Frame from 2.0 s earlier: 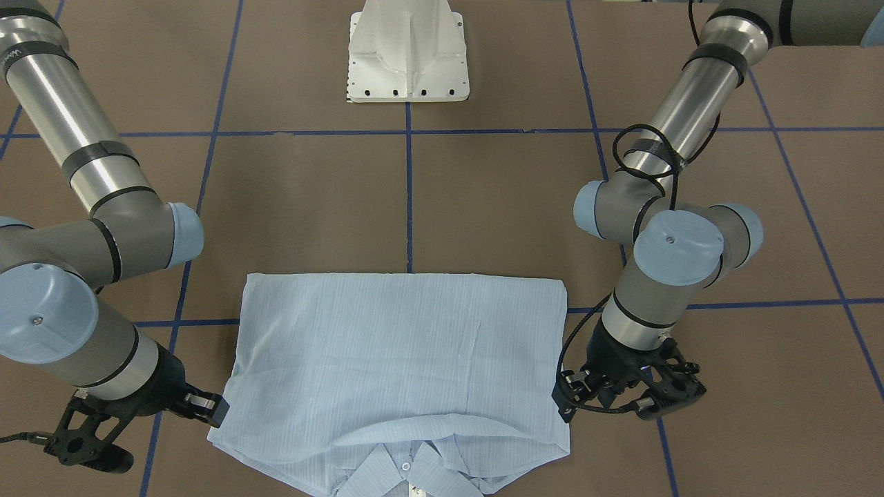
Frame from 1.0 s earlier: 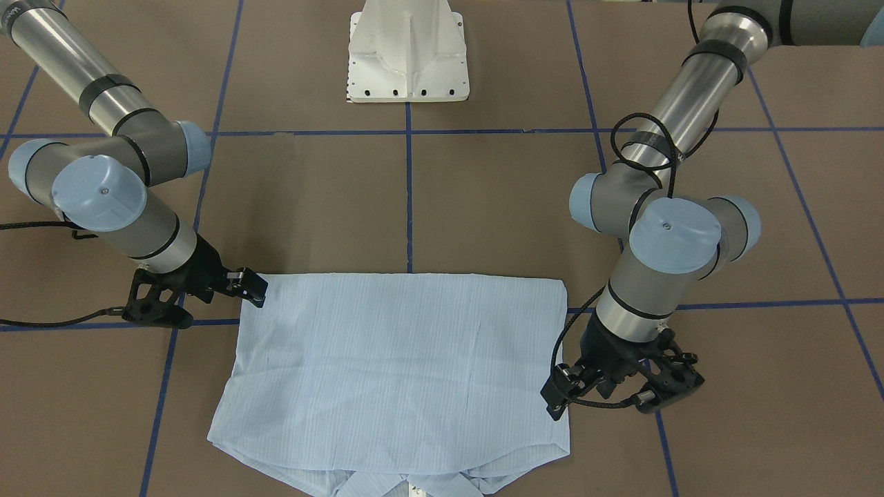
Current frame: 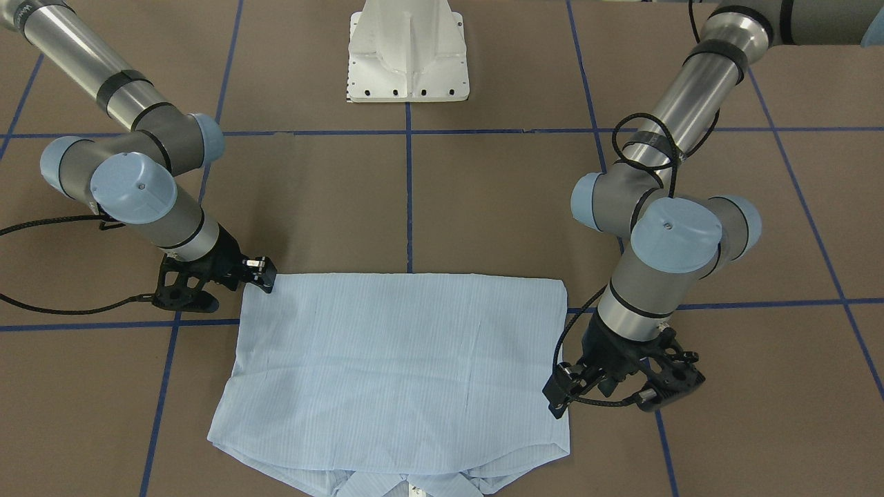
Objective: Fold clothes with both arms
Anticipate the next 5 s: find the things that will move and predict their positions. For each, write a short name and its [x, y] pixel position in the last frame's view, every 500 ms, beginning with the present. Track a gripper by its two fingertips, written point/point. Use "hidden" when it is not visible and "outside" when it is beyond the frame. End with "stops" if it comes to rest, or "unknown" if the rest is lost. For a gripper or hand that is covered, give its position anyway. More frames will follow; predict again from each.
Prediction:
light blue shirt: [395, 378] [362, 346] [328, 314] [301, 279] [292, 234] [283, 195] stops
robot's left gripper: [603, 394]/[557, 412] [603, 393]/[558, 412] [602, 386]/[556, 405] [606, 377]/[560, 394] [608, 371]/[562, 388] [573, 328]/[528, 339] [479, 237]/[439, 248] [442, 211]/[406, 224] [443, 218]/[411, 230] [441, 220]/[412, 232] [438, 224]/[415, 233]
robot's right gripper: [263, 289]/[249, 288] [258, 285]/[257, 284] [214, 225]/[213, 225] [200, 124]/[199, 124] [250, 28]/[248, 29] [288, 45]/[253, 57] [275, 101]/[233, 113] [262, 111]/[220, 124] stops

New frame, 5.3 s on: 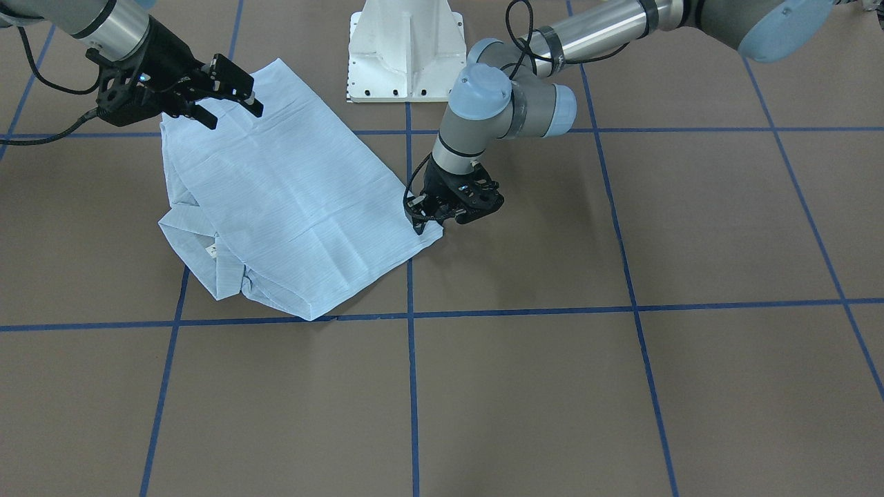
light blue shirt: [283, 195] [316, 227] [349, 259] [381, 291] [386, 304] [389, 312] stops
robot's left gripper: [426, 227]/[420, 229] [432, 239]/[431, 239] [485, 316]/[485, 316] [490, 403]/[489, 403] [495, 430]/[493, 430] [542, 414]/[501, 426] [566, 329]/[524, 338] [531, 208]/[497, 213] [485, 163]/[453, 172] [473, 167]/[443, 177] [472, 163]/[443, 172]
robot's right gripper: [260, 114]/[218, 126] [256, 115]/[214, 127] [252, 121]/[210, 133] [253, 132]/[210, 143] [257, 138]/[213, 149] [270, 149]/[226, 159] [280, 164]/[234, 170] [285, 165]/[240, 170] [289, 158]/[244, 164] stops

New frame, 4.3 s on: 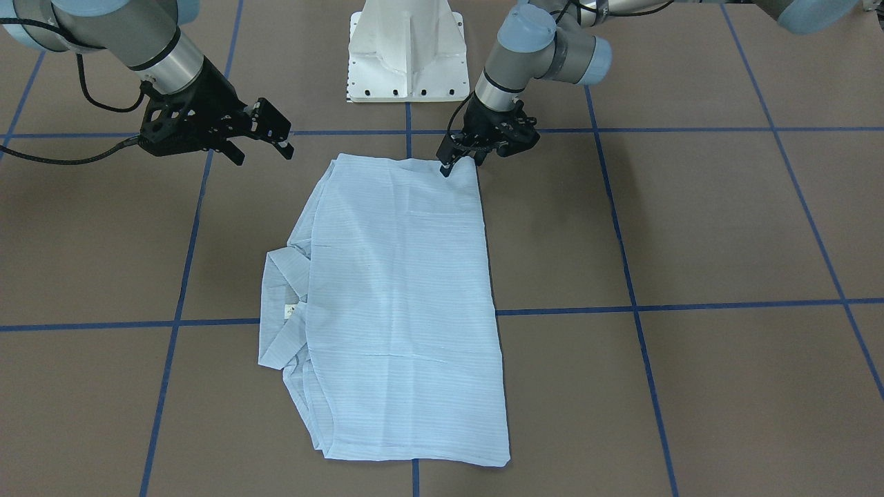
robot's left gripper: [474, 165]/[443, 175] [473, 165]/[443, 175] [470, 161]/[443, 169] [473, 162]/[446, 172] [476, 164]/[449, 174] [470, 166]/[451, 173] [458, 168]/[457, 168] [455, 162]/[454, 162] stops
robot's right gripper: [290, 156]/[245, 162] [291, 151]/[246, 158] [291, 151]/[246, 158] [290, 152]/[245, 158] [290, 152]/[245, 158] [290, 152]/[245, 158] [291, 151]/[246, 157] [318, 150]/[275, 152] [357, 151]/[315, 144] [365, 170]/[327, 155] [363, 173]/[327, 157]

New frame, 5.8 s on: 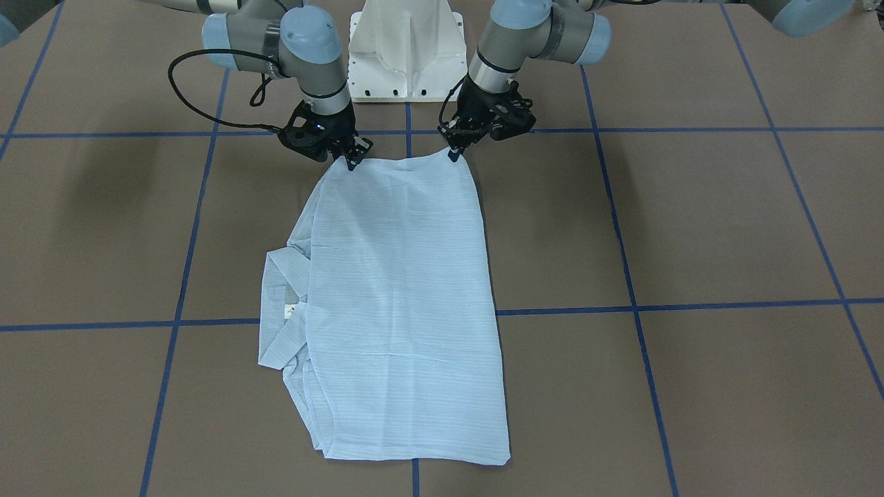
light blue shirt: [389, 312] [389, 312] [389, 289] [391, 249] [397, 204] [401, 206] [404, 212] [407, 229] [408, 243] [407, 247] [406, 250]
robot's left gripper: [452, 161]/[452, 161] [453, 161]/[452, 162] [456, 144]/[455, 145] [452, 89]/[452, 90] [461, 39]/[460, 39] [465, 52]/[465, 52] [485, 110]/[484, 110] [491, 169]/[491, 169] [507, 229]/[506, 229] [500, 273]/[500, 273] [501, 283]/[500, 283]
robot's right gripper: [355, 168]/[339, 161] [348, 164]/[348, 164] [353, 140]/[352, 140] [354, 90]/[353, 90] [352, 51]/[352, 51] [348, 74]/[348, 74] [348, 126]/[348, 126] [338, 185]/[337, 185] [351, 257]/[350, 257] [352, 316]/[351, 316] [358, 321]/[357, 320]

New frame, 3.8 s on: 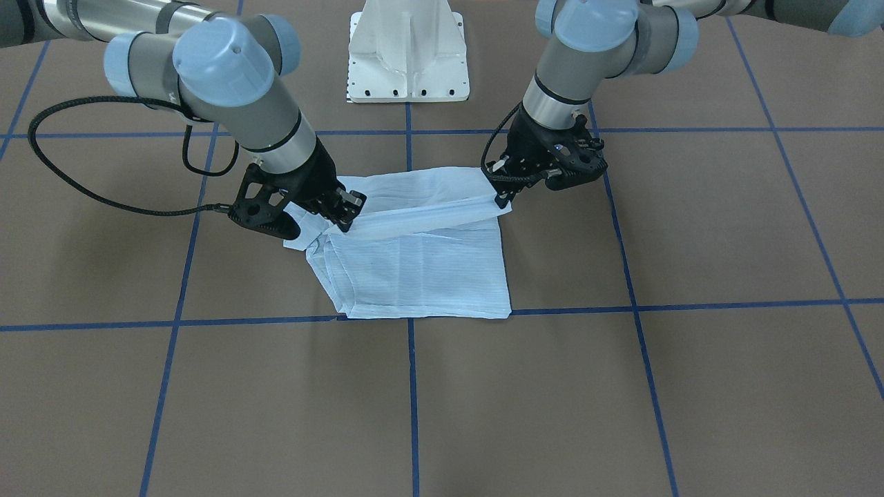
light blue shirt: [409, 242] [408, 245] [407, 249] [406, 253] [406, 259] stops
robot's left gripper: [501, 206]/[501, 207] [503, 259]/[503, 259] [500, 281]/[500, 281] [502, 285]/[501, 285] [511, 282]/[488, 289] [552, 286]/[512, 304] [645, 277]/[597, 289] [804, 259]/[743, 262] outside outside outside
robot's right gripper: [346, 228]/[346, 228] [352, 302]/[352, 302] [355, 321]/[354, 321] [363, 319]/[361, 318] [377, 320]/[359, 314] [382, 321]/[334, 309] [255, 338]/[198, 330] [45, 327]/outside outside outside outside

